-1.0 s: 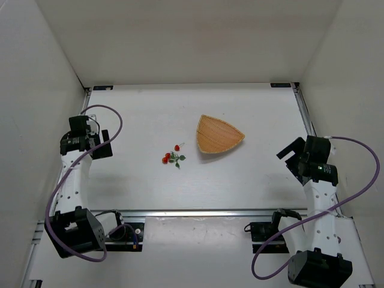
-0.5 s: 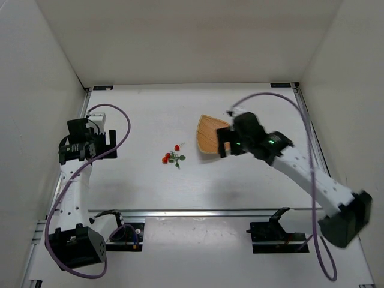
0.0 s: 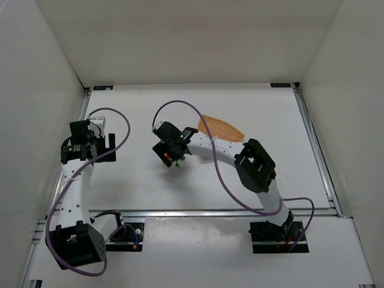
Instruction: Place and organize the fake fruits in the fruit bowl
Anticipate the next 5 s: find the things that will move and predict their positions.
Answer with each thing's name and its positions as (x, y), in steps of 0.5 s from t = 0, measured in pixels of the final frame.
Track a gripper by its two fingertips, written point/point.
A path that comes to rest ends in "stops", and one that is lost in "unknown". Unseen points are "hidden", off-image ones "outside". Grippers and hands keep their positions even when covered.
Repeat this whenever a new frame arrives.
red cherry sprig with green leaves: (173, 160) (172, 160) (179, 158) (207, 143) (217, 138) stops
single red cherry with stem: hidden hidden hidden (178, 148) (178, 148) (178, 148) (178, 148) hidden hidden (212, 133) (212, 133)
robot's left gripper: (91, 156)/(113, 156) (91, 157)/(113, 157) (97, 152)/(118, 153) (143, 135)/(159, 144) (165, 140)/(178, 151) (173, 146)/(182, 153) (177, 147)/(181, 150) (193, 129)/(197, 133) (203, 128)/(214, 141) (153, 99)/(170, 109) (89, 166)/(110, 168)
robot's right gripper: (169, 162)/(182, 150) (173, 162)/(176, 159) (179, 162)/(179, 162) (211, 131)/(212, 131) (215, 135)/(231, 135) (230, 127)/(248, 130) (237, 125)/(254, 129) (247, 124)/(264, 129) (256, 125)/(274, 131) (266, 140)/(286, 149) (268, 152)/(289, 161)

